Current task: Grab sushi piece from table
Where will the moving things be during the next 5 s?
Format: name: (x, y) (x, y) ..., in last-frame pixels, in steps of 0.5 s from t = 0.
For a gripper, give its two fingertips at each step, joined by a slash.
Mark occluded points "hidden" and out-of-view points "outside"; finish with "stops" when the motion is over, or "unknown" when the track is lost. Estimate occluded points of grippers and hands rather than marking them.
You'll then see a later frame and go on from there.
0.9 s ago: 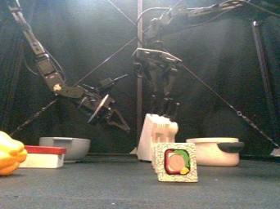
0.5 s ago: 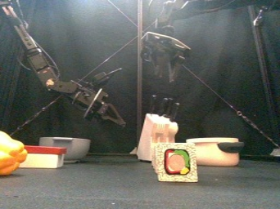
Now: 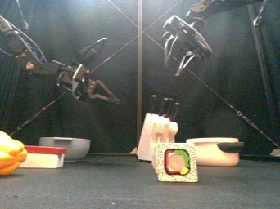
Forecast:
robot's left gripper: (116, 99)/(117, 98) (118, 95)/(119, 91) (127, 104)/(129, 97) (136, 103)/(138, 95) (147, 120)/(150, 114) (154, 138)/(159, 134) (156, 139)/(161, 136) (157, 133)/(161, 130) (157, 134)/(160, 132) (156, 138)/(159, 138) (157, 132)/(160, 131)
robot's right gripper: (163, 59)/(178, 72) (185, 31)/(189, 53) (208, 5)/(196, 33) (217, 35)/(204, 58) (216, 45)/(205, 67) (218, 47)/(207, 69) (220, 48)/(208, 70) (220, 48)/(208, 70) (220, 50)/(209, 72) stops

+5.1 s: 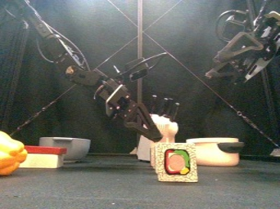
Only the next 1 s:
robot's left gripper: (157, 133)/(159, 132) (156, 137)/(159, 137) (154, 147)/(156, 148)

